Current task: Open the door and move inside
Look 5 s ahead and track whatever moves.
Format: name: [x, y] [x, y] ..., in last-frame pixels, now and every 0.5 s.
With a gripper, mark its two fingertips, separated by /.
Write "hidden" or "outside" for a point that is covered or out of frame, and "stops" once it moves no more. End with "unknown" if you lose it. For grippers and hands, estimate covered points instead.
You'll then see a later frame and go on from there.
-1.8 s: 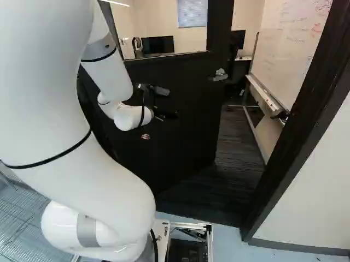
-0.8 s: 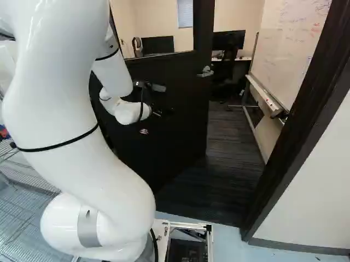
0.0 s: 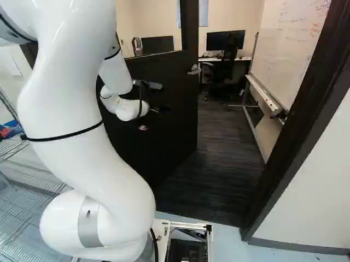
dark door with window: [150, 88] [145, 88] [139, 87] [133, 87] [128, 87] [123, 87] [118, 87] stops
black robot gripper: [170, 108]/[167, 106] [167, 106]/[164, 104] [164, 104]/[161, 102] [160, 102]/[158, 99] [158, 100]/[156, 98] [155, 98]/[153, 96] [159, 98]/[157, 96] [165, 98]/[163, 96] [170, 100]/[168, 98] [175, 102]/[173, 100] [179, 103]/[177, 101]

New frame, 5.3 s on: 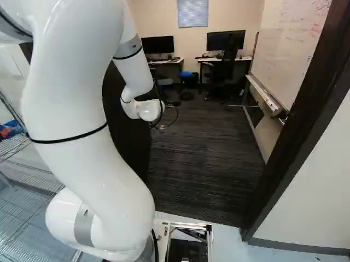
dark door with window: [119, 87] [119, 87] [119, 87] [119, 87] [119, 87] [119, 87] [119, 87] [119, 87] [119, 87] [113, 88] [98, 90]
black robot gripper: [181, 104]/[179, 102] [188, 106]/[185, 104] [194, 109]/[191, 106] [195, 110]/[192, 107] [192, 112]/[189, 109] [186, 117]/[182, 113] [181, 123]/[177, 119] [179, 127]/[175, 122] stops

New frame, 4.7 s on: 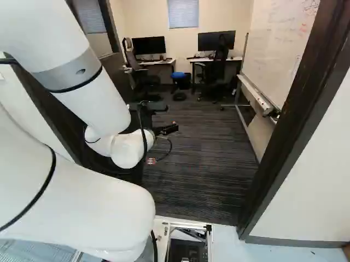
dark door with window: [108, 88] [91, 92] [77, 96] [67, 102] [58, 107] [51, 114] [44, 122] [40, 130] [35, 138] [31, 146] [26, 155]

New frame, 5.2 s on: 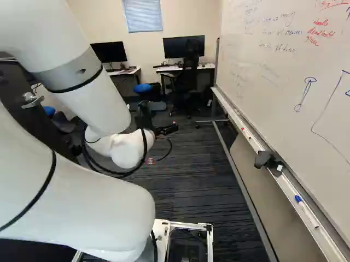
dark door with window: [25, 158] [23, 165] [20, 171] [19, 182] [18, 201] [17, 220] [18, 233] [19, 243] [18, 248] [13, 252] [8, 254]

